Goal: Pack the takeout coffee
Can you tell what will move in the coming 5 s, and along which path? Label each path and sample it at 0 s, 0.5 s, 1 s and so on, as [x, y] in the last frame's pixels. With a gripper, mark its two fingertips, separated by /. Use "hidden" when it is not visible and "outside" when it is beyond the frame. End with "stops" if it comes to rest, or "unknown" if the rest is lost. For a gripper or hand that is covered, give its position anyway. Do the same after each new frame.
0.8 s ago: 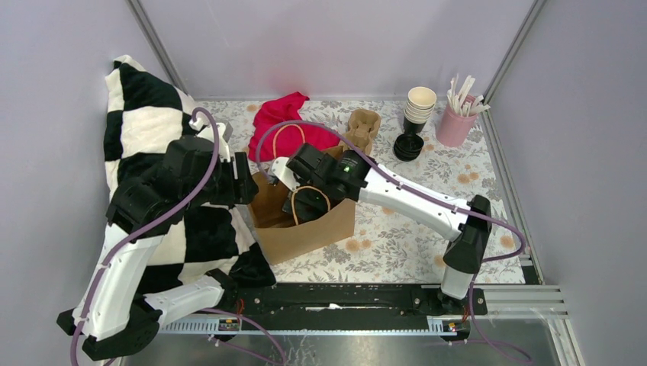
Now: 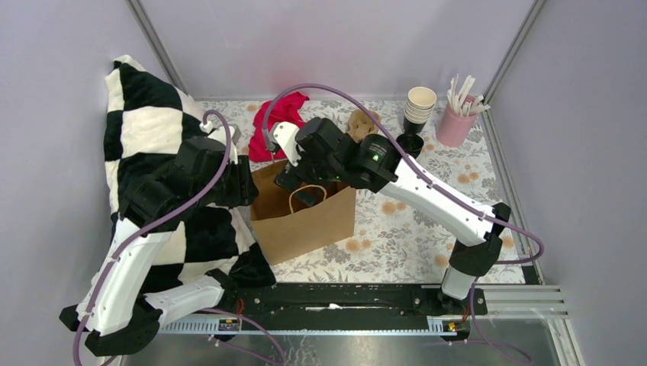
white paper-wrapped straw: [454, 103] [454, 103] [454, 103] [454, 103] [454, 103] [454, 103] [454, 103] [453, 104] [458, 95] [465, 79] [459, 58]
robot's left gripper: [243, 191]/[257, 191] [244, 188]/[260, 189] [226, 176]/[253, 177] [215, 169]/[249, 172] [211, 167]/[248, 171] [217, 160]/[254, 163] [216, 158]/[253, 160] [216, 158]/[253, 159] [215, 157]/[252, 159] [216, 154]/[254, 155] [217, 147]/[254, 149]
robot's right gripper: [296, 192]/[312, 162] [310, 150]/[334, 124] [389, 74]/[427, 65] [446, 60]/[477, 64] [469, 72]/[488, 81] [455, 77]/[467, 83] [456, 71]/[462, 75] [456, 76]/[457, 76] [468, 68]/[468, 68] [485, 47]/[485, 47] [507, 18]/[507, 18]

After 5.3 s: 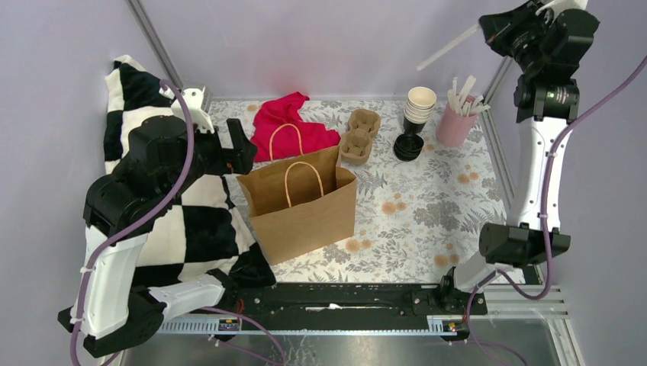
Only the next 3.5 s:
white paper-wrapped straw: [451, 47] [363, 96] [315, 132] [297, 156] [292, 192] hidden hidden hidden
robot's left gripper: [219, 144]/[256, 146] [236, 130]/[272, 135] [230, 131]/[266, 136] [230, 131]/[266, 136] [230, 131]/[267, 136] [230, 130]/[266, 134] [218, 108]/[257, 109] [189, 96]/[229, 92]
robot's right gripper: [481, 17]/[481, 17] [395, 61]/[395, 61] [349, 91]/[349, 91] [309, 120]/[309, 120] [285, 139]/[290, 136] [324, 133]/[354, 125] [390, 115]/[427, 111] [392, 110]/[429, 105]

